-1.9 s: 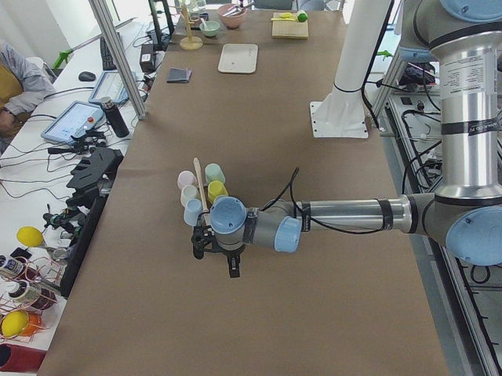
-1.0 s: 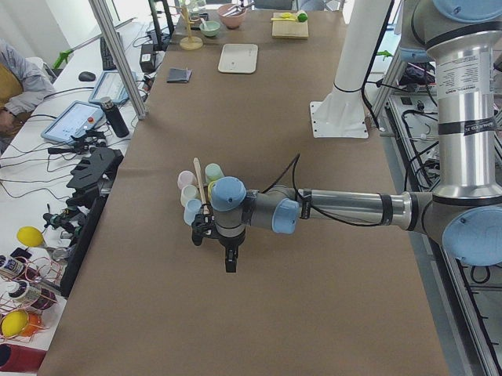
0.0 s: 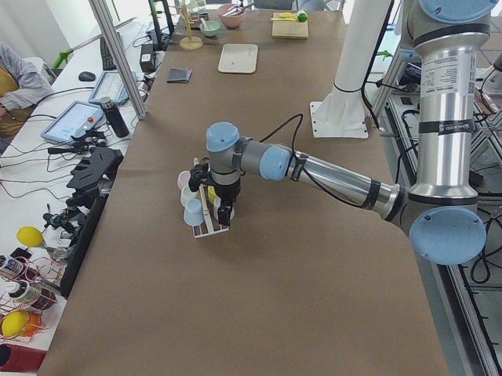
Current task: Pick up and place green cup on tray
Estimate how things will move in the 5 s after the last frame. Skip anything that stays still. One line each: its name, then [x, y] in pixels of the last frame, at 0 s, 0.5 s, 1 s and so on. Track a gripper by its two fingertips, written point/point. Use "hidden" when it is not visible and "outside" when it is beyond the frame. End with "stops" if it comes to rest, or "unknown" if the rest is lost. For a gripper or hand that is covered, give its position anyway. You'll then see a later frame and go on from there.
robot's left gripper: [226, 215]/[233, 194] [224, 169]/[234, 154] [225, 151]/[242, 145] [211, 152]/[234, 154] [208, 150]/[230, 155] [209, 148]/[230, 154] [210, 154]/[230, 160] [206, 158]/[225, 165] [208, 165]/[226, 171] [207, 169]/[225, 176] [205, 171]/[223, 178]
robot's right gripper: [242, 10]/[244, 3] [242, 9]/[244, 3] [244, 9]/[246, 3] [245, 10]/[247, 3] [243, 12]/[246, 5] [245, 21]/[248, 16] [248, 34]/[249, 29] [249, 40]/[249, 34] [245, 45]/[244, 39] [242, 48]/[241, 43] [242, 49]/[242, 45]

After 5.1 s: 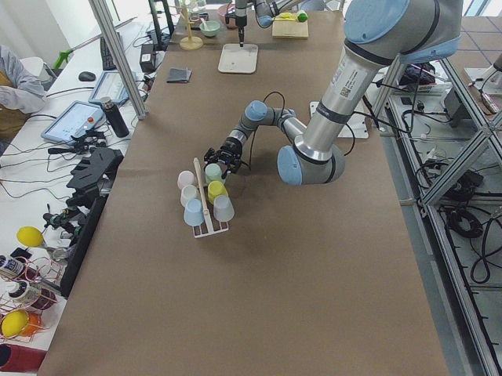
pale green cup: [215, 174] [213, 174] [211, 173] [214, 168] [223, 160] [231, 151] [234, 141] [232, 131] [223, 119] [212, 108] [209, 106]
cream rectangular tray: [238, 58] [239, 58] [241, 58] [237, 59] [228, 60] [219, 62] [218, 76] [224, 101] [225, 111] [226, 118] [226, 121]
robot's left gripper: [205, 171]/[222, 178] [203, 171]/[219, 178] [202, 172]/[217, 179] [204, 167]/[219, 173] [209, 156]/[224, 161] [220, 149]/[235, 154] [231, 141]/[246, 148] [231, 135]/[239, 136] [217, 119]/[221, 114] [207, 112]/[210, 105] [208, 119]/[209, 110]
robot's right gripper: [242, 49]/[242, 46] [242, 49]/[242, 46] [243, 49]/[243, 47] [243, 48]/[243, 47] [239, 44]/[239, 43] [225, 40]/[225, 40] [222, 63]/[222, 63] [228, 85]/[228, 85] [226, 95]/[226, 95] [227, 100]/[227, 100] [227, 100]/[228, 98]

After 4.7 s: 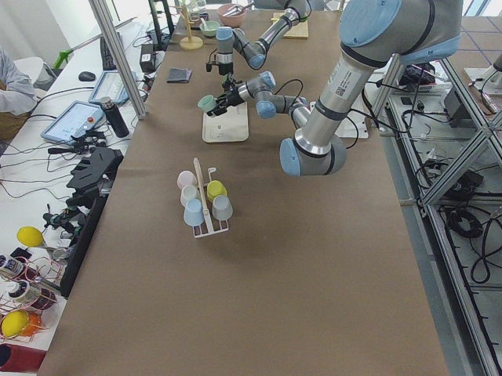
pale green cup: [209, 104] [209, 107] [211, 109] [213, 111] [216, 112] [219, 112] stops
robot's left gripper: [208, 114]/[210, 107] [208, 118]/[209, 110] [211, 119]/[212, 111] [213, 121]/[212, 113] [216, 120]/[215, 112] [218, 120]/[217, 112] [221, 119]/[220, 108] [221, 112]/[221, 101] [215, 102]/[217, 91] [191, 99]/[200, 92] [164, 140]/[175, 130]
robot's right gripper: [227, 100]/[227, 100] [227, 98]/[227, 94] [222, 75]/[224, 70] [219, 43]/[220, 38] [229, 20]/[228, 13] [247, 11]/[244, 3] [251, 15]/[251, 8] [252, 16]/[251, 9] [249, 14]/[251, 7] [252, 11]/[255, 5] [255, 8]/[258, 1]

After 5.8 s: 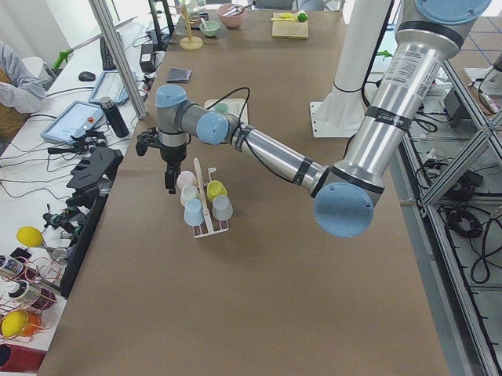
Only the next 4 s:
robot's left gripper: [186, 208]/[190, 188] [206, 245]/[209, 220] [219, 266]/[224, 239] [219, 267]/[224, 239] [223, 265]/[228, 237] stops

